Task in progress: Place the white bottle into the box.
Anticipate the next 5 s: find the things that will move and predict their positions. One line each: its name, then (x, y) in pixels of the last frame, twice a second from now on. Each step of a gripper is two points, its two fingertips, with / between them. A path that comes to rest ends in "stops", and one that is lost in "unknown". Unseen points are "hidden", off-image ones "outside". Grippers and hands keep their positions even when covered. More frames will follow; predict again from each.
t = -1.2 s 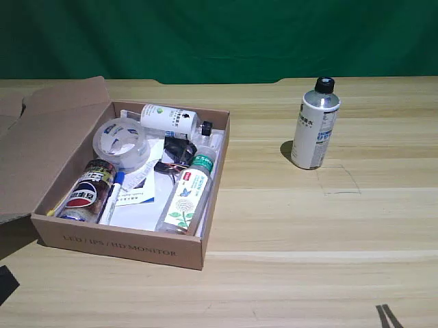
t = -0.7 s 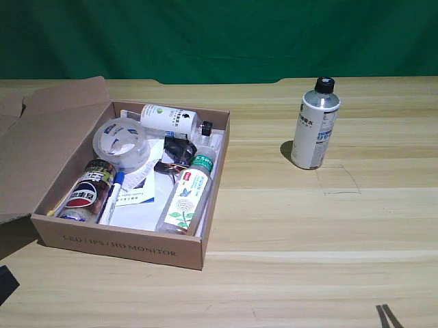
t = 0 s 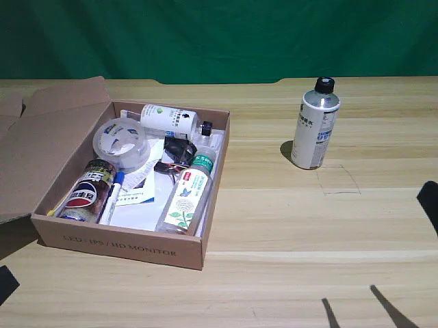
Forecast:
white bottle with silver shoulder and black cap: (315, 126) (315, 126) (315, 126) (315, 126) (315, 126) (315, 126) (318, 123) (320, 118) (266, 111) (161, 110) (139, 150)
gripper: (434, 191)/outside (403, 165)/outside (354, 120)/(395, 118) (312, 104)/(349, 100) (306, 131)/(342, 130) (298, 129)/(332, 129) (295, 141)/(327, 140) (305, 135)/(332, 135) (276, 118)/(304, 112) (125, 146)/(155, 128) (108, 196)/(137, 180)

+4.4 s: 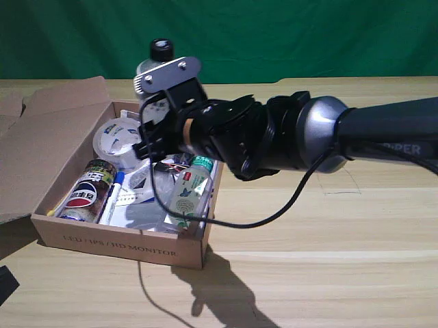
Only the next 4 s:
white bottle with silver shoulder and black cap: (165, 102) (143, 142) (121, 182) (120, 183) stops
gripper: (149, 131)/(178, 116) (110, 191)/(140, 175) (102, 189)/(140, 170) (117, 40)/(156, 26) (288, 41)/(288, 41) outside outside outside outside

